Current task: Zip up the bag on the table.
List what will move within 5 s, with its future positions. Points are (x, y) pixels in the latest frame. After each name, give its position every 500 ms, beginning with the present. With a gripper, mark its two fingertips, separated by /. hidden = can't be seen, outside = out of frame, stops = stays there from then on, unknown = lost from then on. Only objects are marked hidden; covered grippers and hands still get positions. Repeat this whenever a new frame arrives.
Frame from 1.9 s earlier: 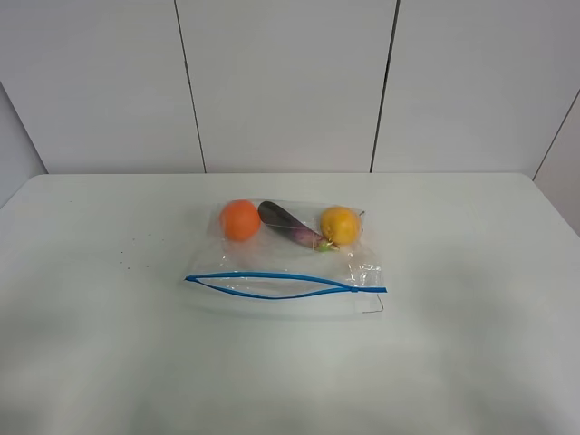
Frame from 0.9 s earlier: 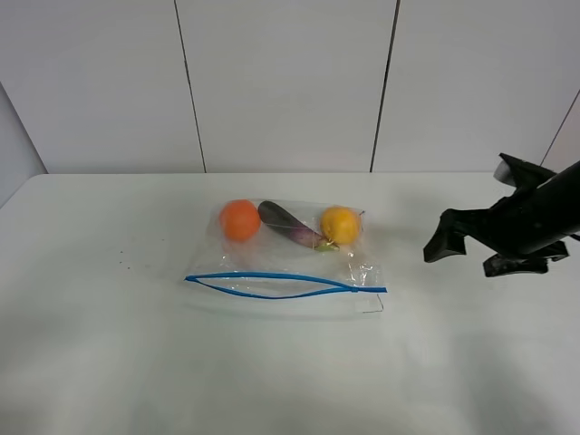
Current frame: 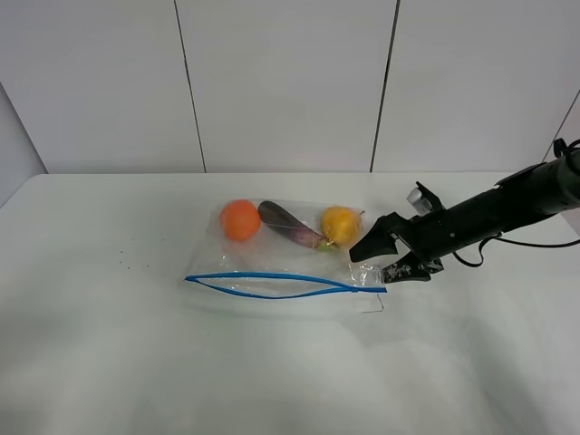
clear blue-zip bag of produce: (288, 251) (288, 251) (287, 250) (283, 241) (276, 228) (273, 222) stops
right gripper: (352, 260)/(383, 281) (352, 271)/(373, 284) (358, 275)/(366, 284) (354, 265)/(357, 273) (345, 247)/(347, 254) (338, 235)/(340, 243) stops

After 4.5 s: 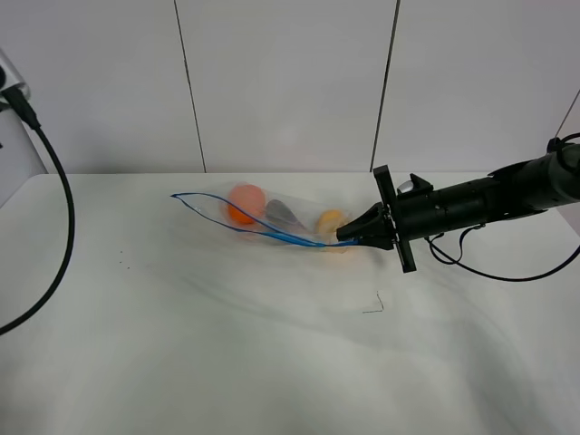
left gripper: outside outside (302, 178)/(298, 229) (311, 192)/(312, 242) (323, 207)/(327, 254) (328, 219)/(332, 255) (330, 230)/(332, 249) (328, 236)/(330, 244) (316, 228)/(317, 236) (267, 221)/(269, 228) (222, 208)/(224, 215)

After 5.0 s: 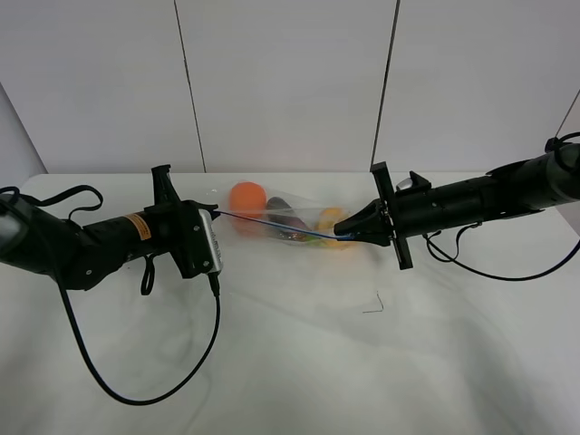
left gripper: (218, 207)/(220, 214) (195, 202)/(197, 209) (173, 196)/(178, 208) (162, 196)/(171, 218) (159, 209)/(165, 229) (152, 219)/(149, 234) (129, 230)/(98, 237) (97, 247)/(46, 249) (36, 314)/(12, 313) outside outside

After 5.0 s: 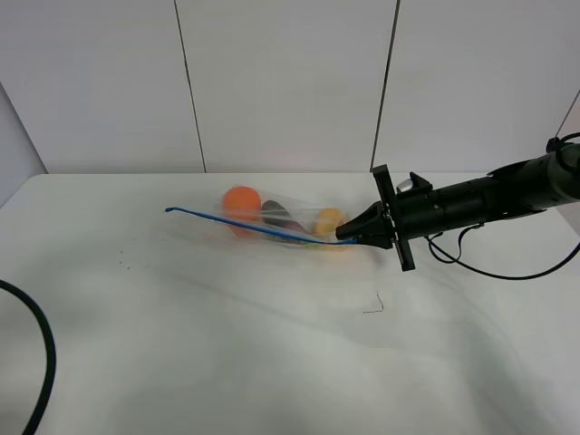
clear blue-zip bag of produce: (267, 219) (267, 219) (267, 219) (267, 221) (267, 242) (268, 256) stops
right gripper: (335, 230)/(337, 238) (335, 230)/(337, 238) (335, 230)/(337, 238) (335, 230)/(339, 240) (347, 230)/(375, 251) (394, 217)/(446, 230) (433, 214)/(494, 216) (468, 251)/(541, 253) (523, 321)/(578, 328) (547, 339)/(578, 349) outside

